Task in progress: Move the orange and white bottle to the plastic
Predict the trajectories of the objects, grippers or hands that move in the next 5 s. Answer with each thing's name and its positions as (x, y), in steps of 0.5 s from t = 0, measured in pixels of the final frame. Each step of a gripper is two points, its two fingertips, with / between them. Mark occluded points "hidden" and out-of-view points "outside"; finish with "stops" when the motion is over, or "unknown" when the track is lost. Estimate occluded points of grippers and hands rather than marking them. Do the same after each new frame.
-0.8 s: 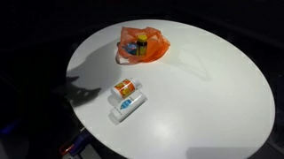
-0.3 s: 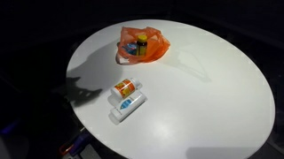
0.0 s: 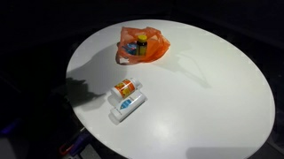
orange and white bottle: (125, 88) (125, 88) (125, 88) (125, 88) (125, 88) (125, 89) (123, 88) (120, 82) (123, 59) (121, 54) (118, 48)
black robot gripper: outside (103, 26)/(127, 40) (104, 53)/(124, 68) (106, 57)/(125, 73) (110, 66)/(127, 81) (115, 76)/(130, 90) (118, 83)/(131, 95) (115, 78)/(127, 88) (117, 55)/(130, 65) (116, 50)/(128, 59) (112, 44)/(124, 53)

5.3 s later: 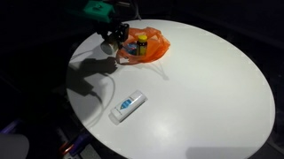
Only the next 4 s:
orange and white bottle: (114, 44) (117, 40) (126, 42) (136, 40) (143, 37) (145, 40) stops
orange plastic bag: (143, 45) (143, 45) (144, 46) (152, 46) stops
dark bottle with yellow cap: (142, 46) (142, 46) (143, 45) (151, 46) (153, 47) (152, 48) (152, 47) (151, 46) (150, 46)
blue packet: (130, 49) (130, 49) (133, 48) (139, 49) stops
black robot gripper: (108, 41)/(120, 49) (111, 38)/(123, 45) (122, 38)/(134, 45) (132, 37)/(144, 43) (139, 34)/(150, 39) (142, 35)/(159, 40) (144, 35)/(161, 40) (145, 33)/(163, 36) (143, 28)/(162, 30)

